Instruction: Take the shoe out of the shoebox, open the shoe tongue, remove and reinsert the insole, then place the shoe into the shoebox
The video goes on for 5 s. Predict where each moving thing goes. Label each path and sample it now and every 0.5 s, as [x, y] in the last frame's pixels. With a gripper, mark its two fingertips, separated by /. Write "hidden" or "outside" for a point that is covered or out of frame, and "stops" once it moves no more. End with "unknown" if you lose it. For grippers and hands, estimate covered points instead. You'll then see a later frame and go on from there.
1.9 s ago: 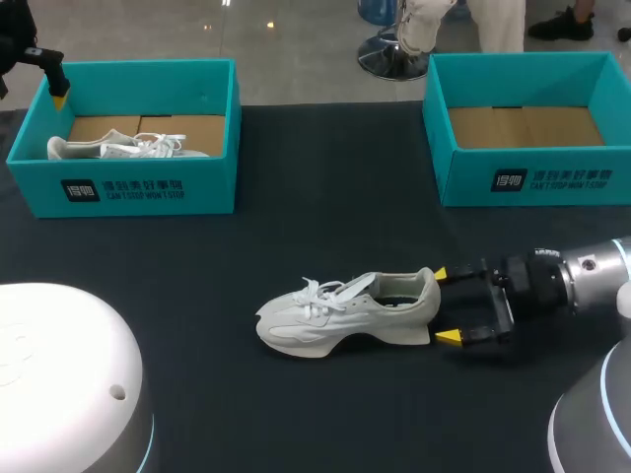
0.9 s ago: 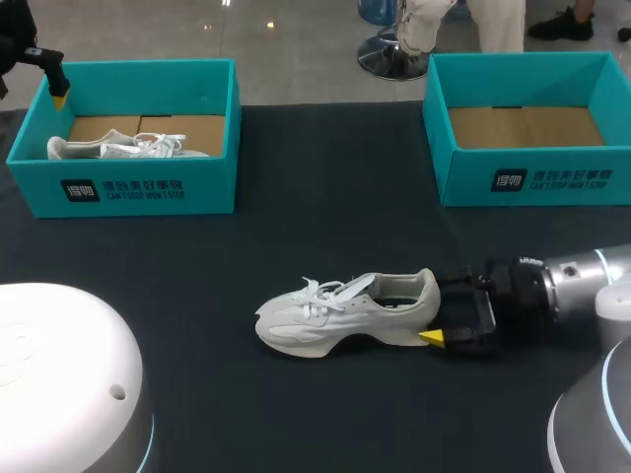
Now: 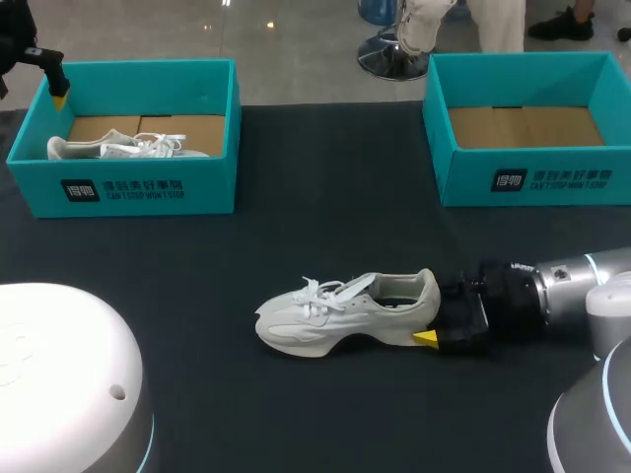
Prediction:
robot's left gripper: [56, 106]/[4, 96] [56, 106]/[4, 96] [81, 116]/[28, 108] [126, 149]/[67, 154] [140, 156]/[81, 160] [162, 158]/[106, 170] [193, 180]/[153, 207] [202, 192]/[188, 231] [186, 189]/[203, 227] [199, 219]/[243, 245] [210, 248]/[270, 257]

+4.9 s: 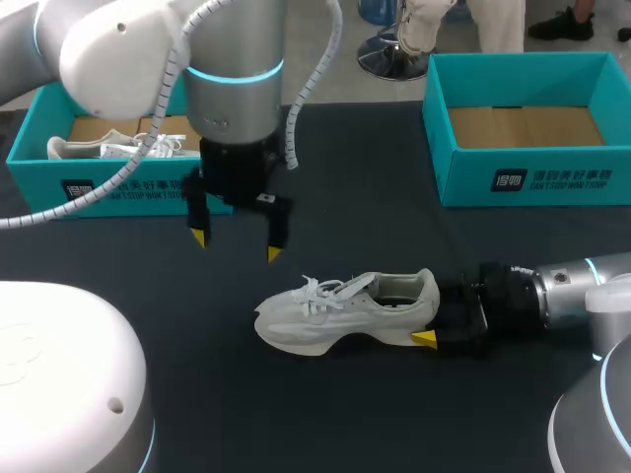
robot's left gripper: [208, 243]/[266, 257] [214, 263]/[275, 259] [223, 263]/[283, 263] [270, 271]/[327, 270] [333, 274]/[387, 274] [332, 285]/[382, 291] [329, 289]/[371, 298] [343, 288]/[350, 290] [321, 283]/[323, 284] [284, 286]/[295, 286] [276, 267]/[327, 268]

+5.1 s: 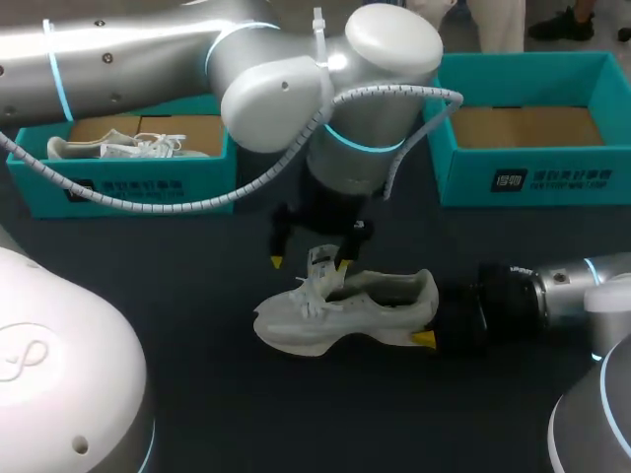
robot's left gripper: [279, 264]/[332, 267] [301, 256]/[344, 269] [308, 274]/[313, 275] [285, 278]/[287, 279] [263, 287]/[282, 289] [255, 267]/[297, 276] [258, 239]/[302, 272] [259, 237]/[296, 277] [299, 239]/[315, 287] [322, 245]/[312, 289] [344, 261]/[338, 283]

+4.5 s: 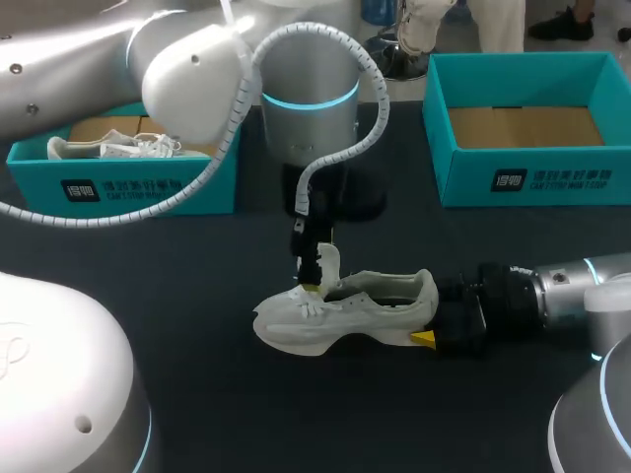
robot's left gripper: [322, 245]/[312, 289] [344, 261]/[338, 283] [355, 275]/[355, 275] [366, 277]/[366, 278] [372, 293]/[372, 293] [369, 313]/[368, 314] [368, 319]/[368, 319] [366, 320]/[365, 321] [368, 315]/[366, 325] [370, 310]/[366, 326] [371, 311]/[367, 327]

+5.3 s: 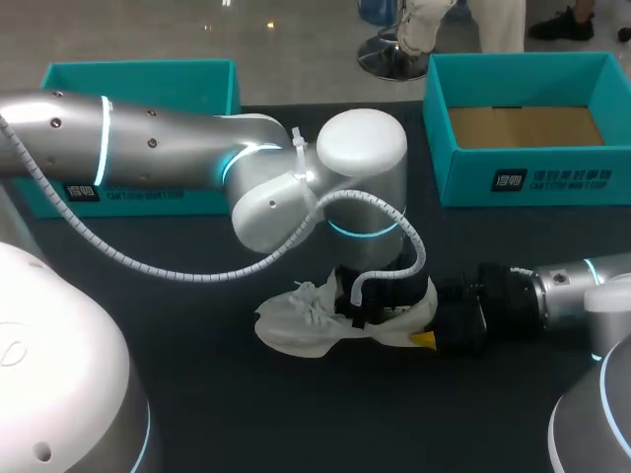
blue and black insole: [351, 317] [351, 317] [351, 316] [351, 313] [350, 306] [356, 302] [374, 302] [394, 303] [398, 299] [399, 298] [404, 293]
robot's left gripper: [371, 314]/[367, 333] [364, 325]/[364, 327] [367, 320]/[367, 321] [366, 305]/[366, 307] [358, 295]/[358, 297] [359, 298]/[359, 300] [376, 302]/[375, 304] [403, 300]/[402, 302] [402, 294]/[401, 309] [395, 288]/[393, 314] [403, 294]/[402, 302]

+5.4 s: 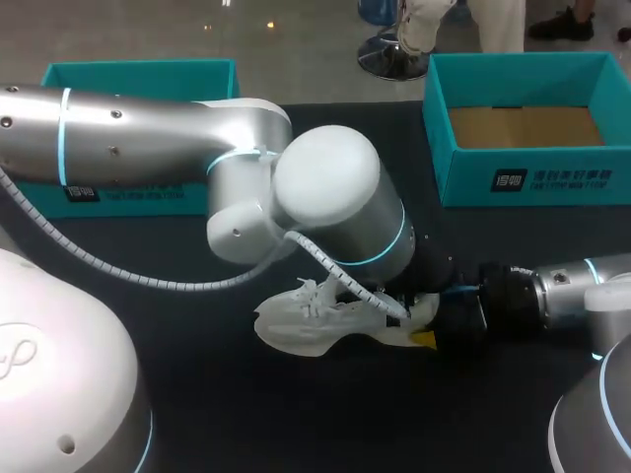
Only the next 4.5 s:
blue and black insole: [407, 290] [444, 219] [443, 138] [376, 77] [296, 64] [274, 64] [297, 59] stops
robot's left gripper: [409, 295]/[409, 299] [450, 230]/[450, 233] [456, 120]/[456, 123] [377, 65]/[377, 67] [291, 38]/[290, 39] [265, 44]/[264, 45] [292, 36]/[292, 36] stops
robot's right gripper: [410, 337]/[405, 299] [410, 337]/[405, 299] [410, 337]/[405, 299] [410, 337]/[405, 299] [410, 337]/[405, 299] [410, 337]/[405, 299] [410, 337]/[405, 299] [410, 337]/[405, 299] [412, 338]/[407, 296] [429, 330]/[426, 287]

